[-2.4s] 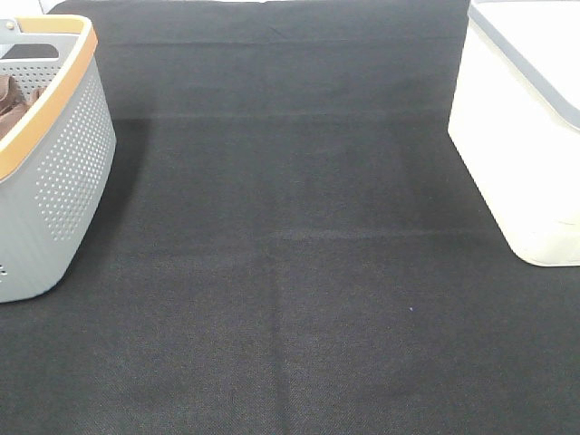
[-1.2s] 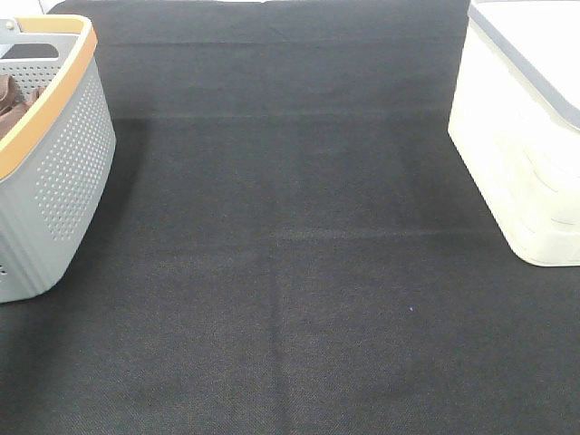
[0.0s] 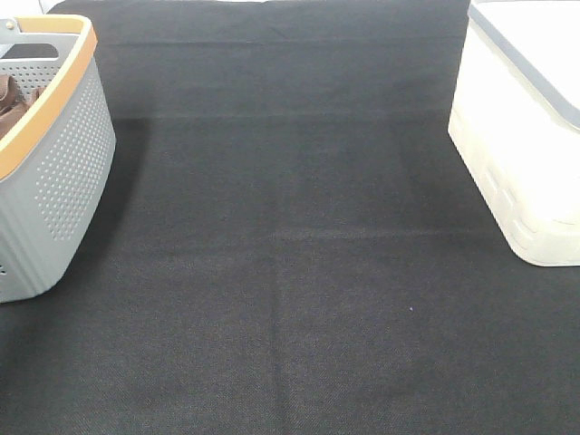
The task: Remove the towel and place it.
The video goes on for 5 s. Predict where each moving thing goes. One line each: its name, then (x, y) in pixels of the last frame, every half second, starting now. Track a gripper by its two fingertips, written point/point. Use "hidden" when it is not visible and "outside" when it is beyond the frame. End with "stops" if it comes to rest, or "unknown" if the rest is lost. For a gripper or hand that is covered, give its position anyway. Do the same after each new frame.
brown towel: (5, 118) (5, 118) (5, 118) (5, 118) (5, 118) (5, 118) (5, 115) (5, 99) (19, 72) (47, 45) (92, 27)

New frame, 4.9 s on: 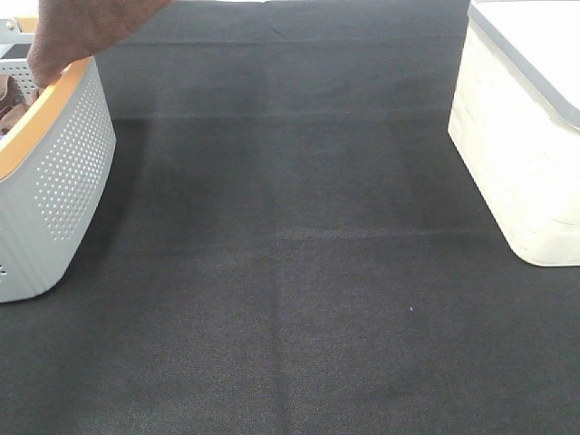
brown towel: (83, 25) (145, 38) (208, 53) (250, 87) (246, 94) (250, 94) (255, 95) (258, 96) (254, 97) (252, 94) (251, 91)
right gripper: outside outside outside outside (515, 161)/(555, 125) (372, 147)/(407, 97) (245, 130)/(284, 86) (157, 119)/(207, 87) (165, 120)/(232, 100) (178, 106)/(242, 92) (190, 92)/(252, 84)

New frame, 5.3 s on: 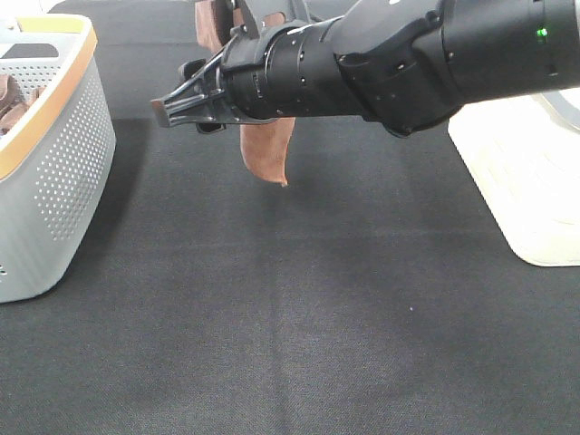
brown towel: (252, 85) (253, 86) (257, 85) (256, 84) (256, 83) (257, 82) (256, 83) (250, 98) (214, 99) (186, 95) (230, 109)
right gripper: (196, 83)/(256, 78) (204, 80)/(260, 77) (212, 82)/(262, 78) (220, 77)/(259, 74) (228, 73)/(256, 71) (239, 69)/(250, 69) (239, 75)/(247, 75) (229, 92)/(237, 92) (202, 123)/(209, 123) (192, 144)/(200, 144) (323, 116)/(329, 119)

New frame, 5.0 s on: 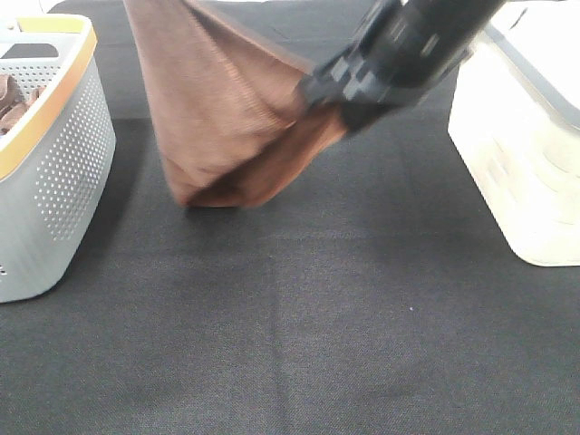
brown towel: (230, 109) (263, 90) (281, 77) (272, 58) (280, 78) (287, 100) (292, 138) (290, 157) (292, 170) (284, 200) (283, 236)
left gripper: outside outside outside outside outside (168, 60)/(174, 60) (155, 131)/(162, 132) (160, 162)/(168, 163) (152, 162)/(160, 163) (143, 218)/(161, 223) (108, 193)/(172, 218)
right gripper: (323, 116)/(329, 119) (397, 9)/(403, 11) outside outside outside (392, 57)/(398, 58) (400, 123)/(406, 124) (422, 160)/(429, 161) (429, 195)/(437, 196) (425, 226)/(439, 225) (417, 217)/(460, 209)

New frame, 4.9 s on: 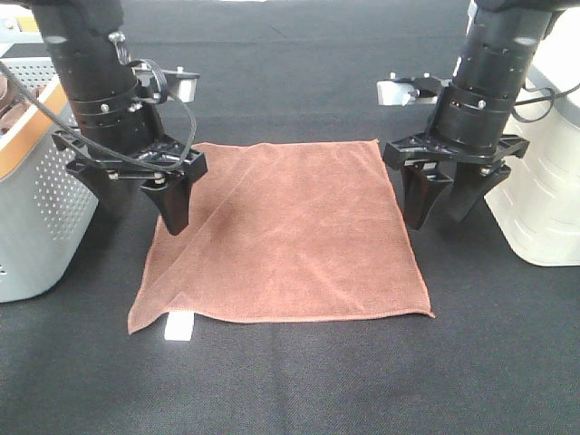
left gripper: (113, 208)/(176, 234) (73, 92)/(145, 116) outside outside outside outside outside outside outside outside outside
right gripper: (415, 228)/(458, 220) (429, 143)/(478, 137) (485, 159)/(531, 147) (536, 205)/(576, 186) outside outside outside outside outside outside outside

